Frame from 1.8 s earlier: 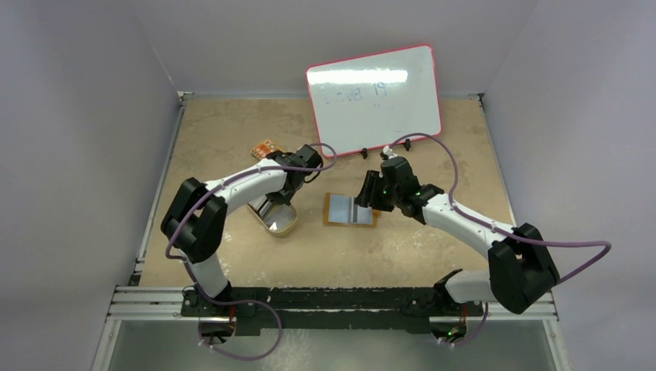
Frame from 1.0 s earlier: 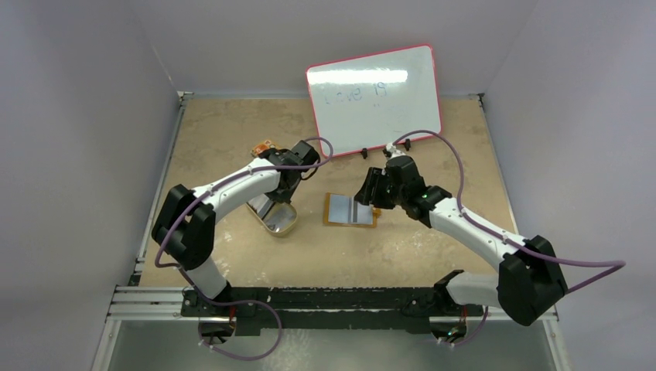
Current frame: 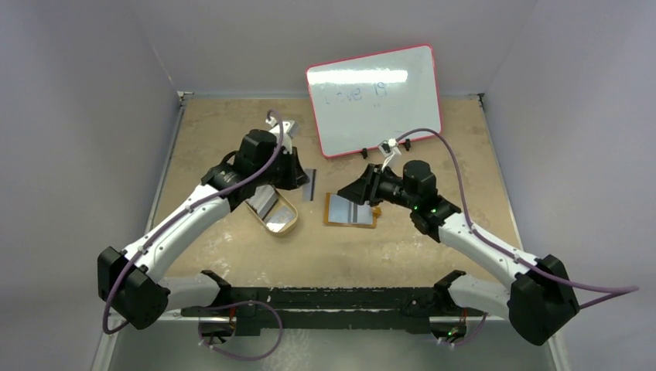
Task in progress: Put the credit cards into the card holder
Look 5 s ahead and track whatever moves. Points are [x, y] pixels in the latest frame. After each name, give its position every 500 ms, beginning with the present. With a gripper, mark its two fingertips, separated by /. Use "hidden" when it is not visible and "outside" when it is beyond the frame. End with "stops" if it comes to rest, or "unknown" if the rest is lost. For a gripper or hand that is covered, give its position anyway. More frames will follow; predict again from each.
silver card with black stripe: [306, 184] [337, 182] [338, 186] [341, 189] [345, 195] [351, 202] [354, 205] [355, 208] [353, 208] stops
robot's left gripper: [308, 179]/[309, 179] [334, 178]/[335, 177] [335, 182]/[336, 182] [330, 182]/[336, 180] [305, 190]/[318, 189] [317, 205]/[326, 205] [326, 211]/[330, 211] [326, 216]/[328, 216] [328, 216]/[330, 216] [328, 216]/[330, 216] [333, 218]/[335, 218]
robot's right gripper: [339, 191]/[345, 190] [342, 189]/[345, 189] [344, 184]/[348, 183] [349, 182]/[349, 182] [351, 192]/[351, 192] [358, 199]/[358, 199] [360, 202]/[360, 202] stops

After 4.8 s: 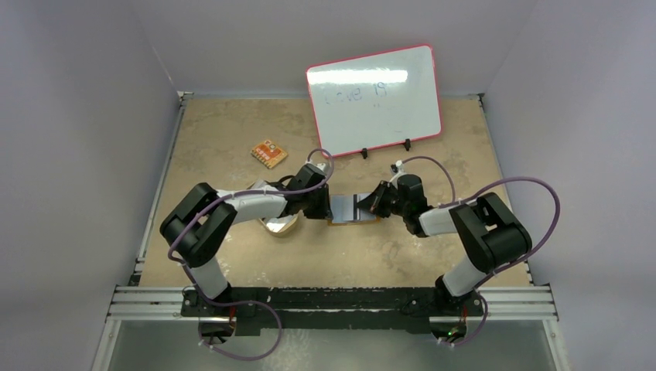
robot's right gripper: [356, 204]/[356, 204] [354, 204]/[354, 204] [353, 205]/[353, 205] [354, 205]/[354, 205] [356, 204]/[356, 204] [358, 203]/[358, 203] [356, 203]/[356, 203] [349, 204]/[350, 204] [358, 200]/[367, 202] [363, 199]/[376, 201] [363, 199]/[378, 201]

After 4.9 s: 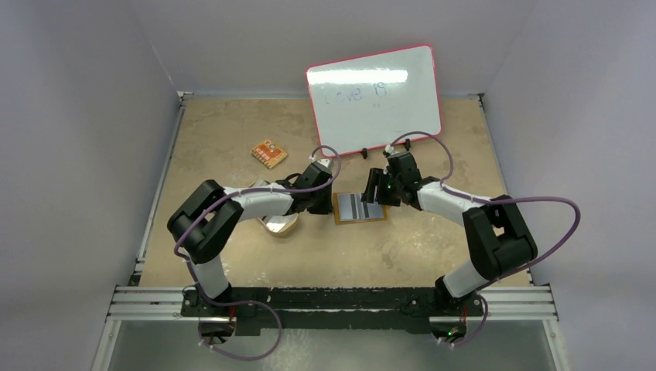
robot's left gripper: [331, 210]/[332, 210] [332, 210]/[333, 210] [333, 211]/[335, 211] [333, 211]/[335, 211] [334, 211]/[336, 211] [328, 206]/[331, 206] [280, 188]/[298, 192] [253, 192]/[272, 199] [251, 196]/[268, 205] [252, 194]/[265, 201] [255, 195]/[262, 198]
robot's right gripper: [363, 199]/[378, 201] [362, 199]/[378, 201] [359, 201]/[373, 203] [354, 198]/[367, 200] [345, 196]/[354, 199] [343, 199]/[352, 202] [348, 195]/[358, 196] stops

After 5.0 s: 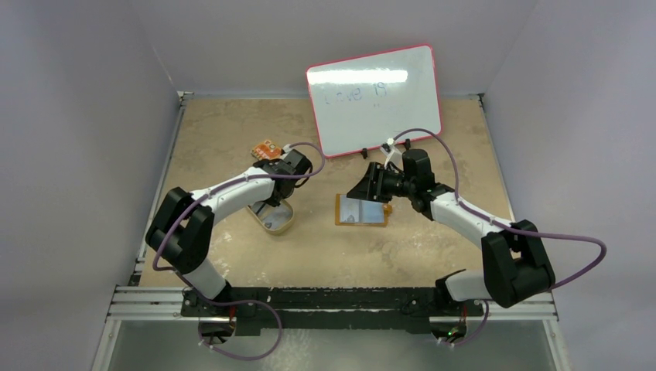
silver card with black stripe: [263, 203] [265, 202] [296, 189] [332, 197] [349, 207] [350, 211] [351, 212] [351, 210] stops
robot's left gripper: [255, 195]/[262, 198] [269, 197]/[270, 198] [298, 190]/[299, 190] [335, 199]/[336, 198] [347, 207]/[348, 206] [349, 212]/[350, 212] [347, 212]/[348, 212] [345, 210]/[346, 210] stops
robot's right gripper: [348, 194]/[358, 196] [348, 194]/[358, 196] [363, 196]/[377, 200] [381, 195]/[397, 201] [379, 202]/[387, 204] [377, 203]/[384, 205] stops

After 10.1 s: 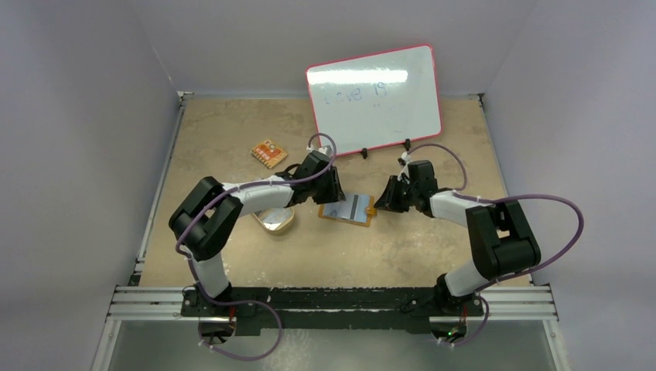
robot's left gripper: [337, 200]/[345, 198] [341, 205]/[349, 204] [339, 203]/[348, 202] [347, 205]/[355, 204] [351, 206]/[359, 204] [324, 183]/[336, 184] [257, 180]/[275, 186] [246, 191]/[264, 199] [251, 194]/[266, 202] [252, 192]/[264, 199] [254, 192]/[261, 196]
robot's right gripper: [375, 205]/[378, 206] [369, 207]/[372, 208] [369, 207]/[372, 207] [368, 206]/[371, 207] [369, 206]/[372, 206] [371, 194]/[379, 196] [369, 182]/[378, 182] stops

